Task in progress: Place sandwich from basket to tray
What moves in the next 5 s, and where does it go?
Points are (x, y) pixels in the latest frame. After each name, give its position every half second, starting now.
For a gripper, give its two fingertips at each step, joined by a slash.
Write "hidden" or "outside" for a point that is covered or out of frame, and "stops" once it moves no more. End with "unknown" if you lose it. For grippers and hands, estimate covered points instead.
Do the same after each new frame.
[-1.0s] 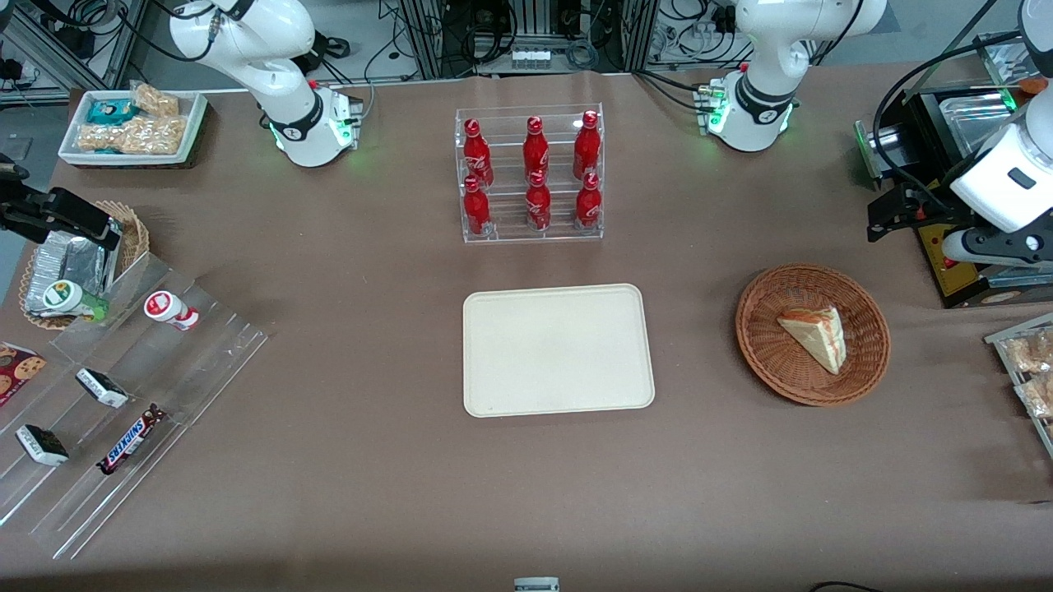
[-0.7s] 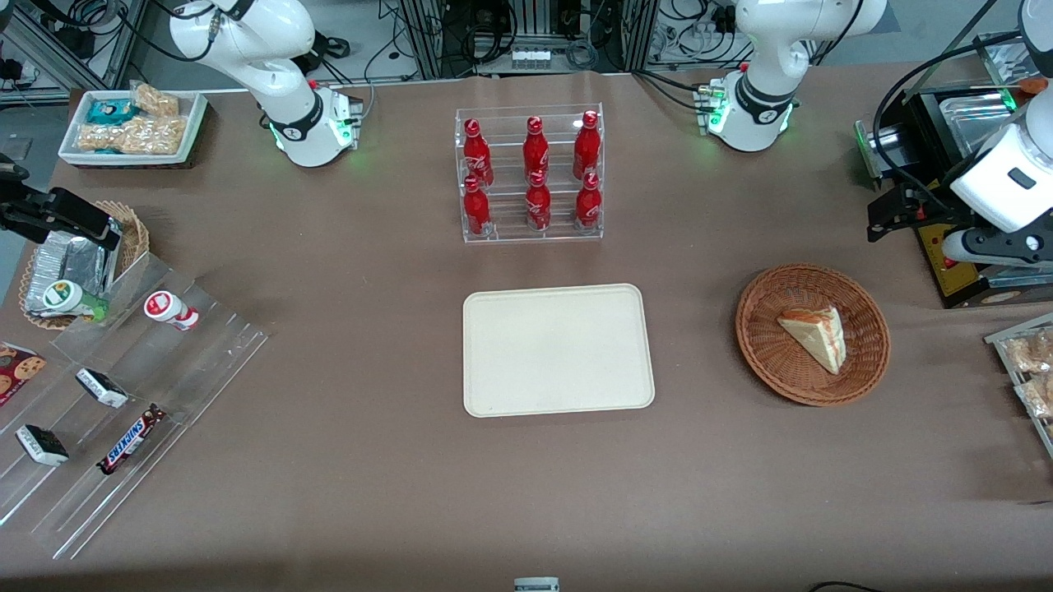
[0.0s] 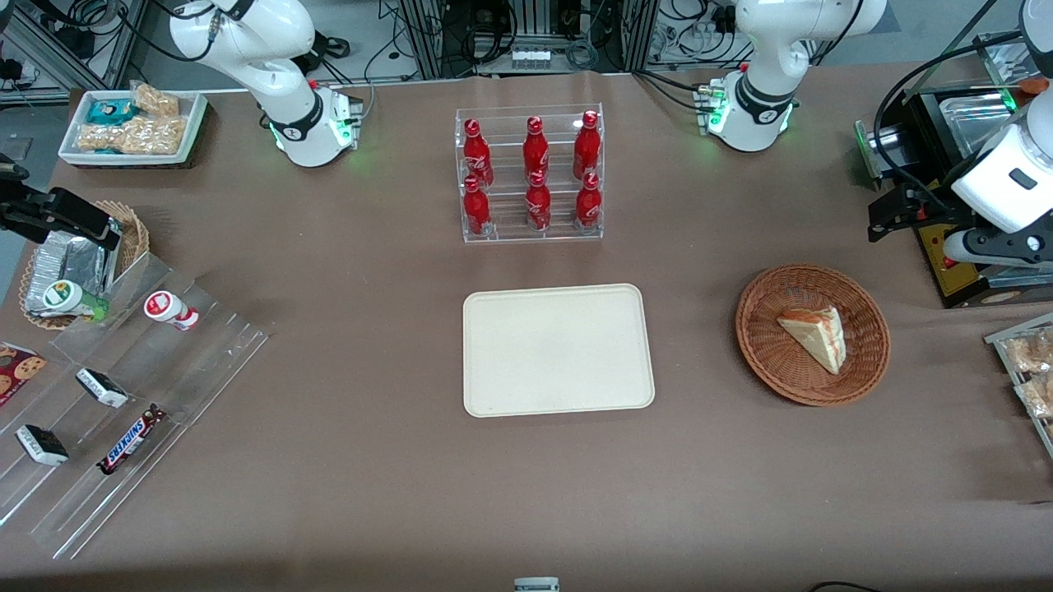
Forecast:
triangular sandwich: (818, 335) (818, 335) (818, 335) (818, 335) (818, 335) (818, 335) (813, 337) (806, 338) (701, 342) (594, 357) (557, 356)
gripper: (872, 237)/(943, 242) (869, 249)/(935, 252) (848, 288)/(905, 286) (824, 322)/(870, 304) (829, 331)/(861, 300) (819, 341)/(843, 307) (816, 334)/(825, 320) (817, 331)/(822, 325) (704, 329)/(710, 325) (591, 341)/(597, 339) (552, 336)/(558, 335)

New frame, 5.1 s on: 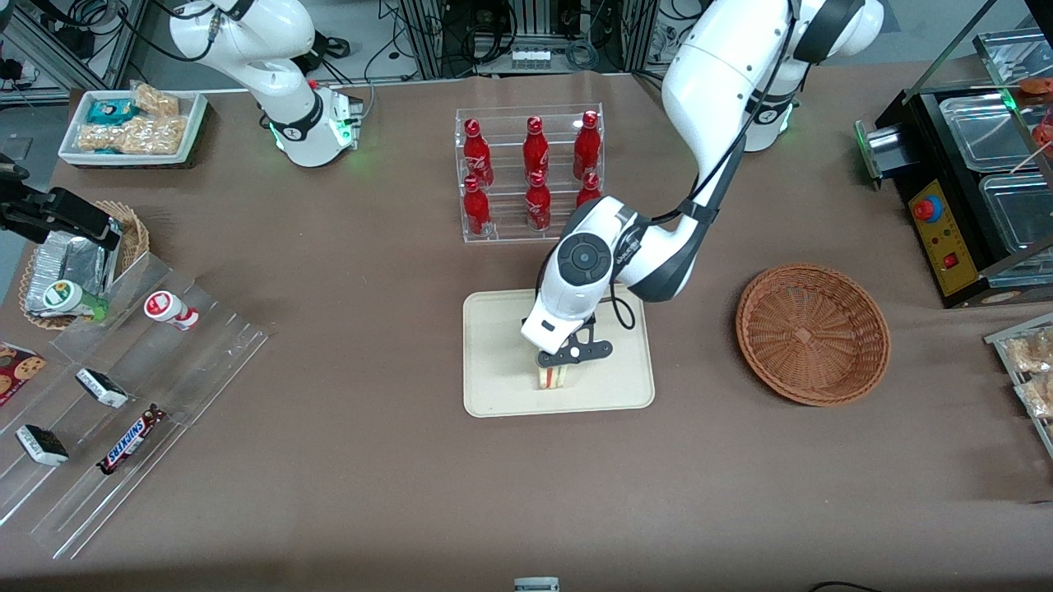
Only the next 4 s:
gripper: (550, 336)/(556, 335) (545, 337)/(559, 334) (536, 330)/(584, 319) (643, 354)/(694, 336) (769, 340)/(826, 331) (851, 290)/(915, 292) (881, 268)/(950, 271) (882, 254)/(950, 257) (889, 251)/(958, 253)

